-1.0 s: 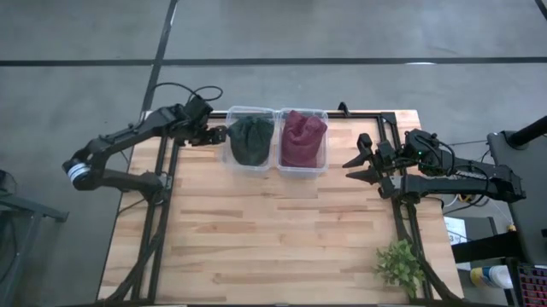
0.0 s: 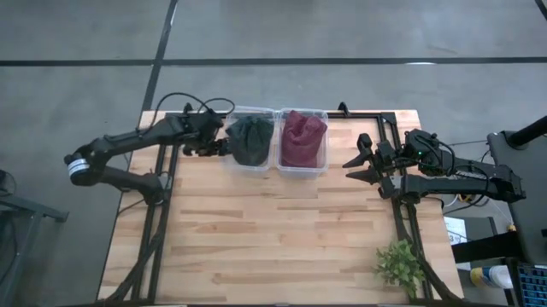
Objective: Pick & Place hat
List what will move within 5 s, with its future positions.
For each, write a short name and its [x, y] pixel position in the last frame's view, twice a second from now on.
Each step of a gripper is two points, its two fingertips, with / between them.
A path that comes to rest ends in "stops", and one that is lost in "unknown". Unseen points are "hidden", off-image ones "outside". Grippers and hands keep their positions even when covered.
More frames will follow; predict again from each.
robot's left gripper: [218, 151]/[228, 151] [229, 153]/[238, 152] [231, 154]/[239, 153] [212, 138]/[221, 137] [200, 141]/[209, 140] [212, 154]/[221, 151] [214, 153]/[223, 151] [207, 127]/[214, 131] [198, 137]/[200, 144] [214, 160]/[214, 164] [212, 185]/[206, 196]
robot's right gripper: [346, 175]/[343, 168] [346, 175]/[343, 168] [346, 175]/[343, 168] [346, 175]/[343, 168] [346, 175]/[343, 168] [346, 175]/[343, 167] [347, 174]/[344, 167] [353, 179]/[349, 172] [375, 178]/[372, 170] [361, 183]/[359, 176] [358, 183]/[356, 176]

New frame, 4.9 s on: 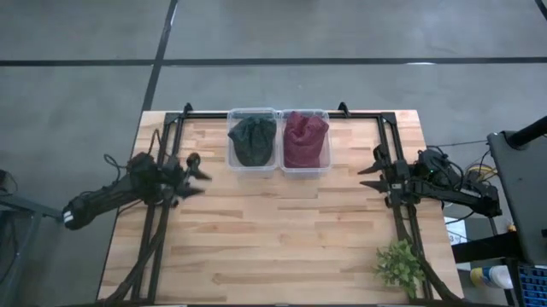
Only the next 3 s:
robot's left gripper: [213, 178]/[208, 188] [217, 173]/[215, 184] [219, 172]/[217, 182] [217, 169]/[215, 177] stops
robot's right gripper: [359, 183]/[357, 175] [350, 186]/[349, 179] stops

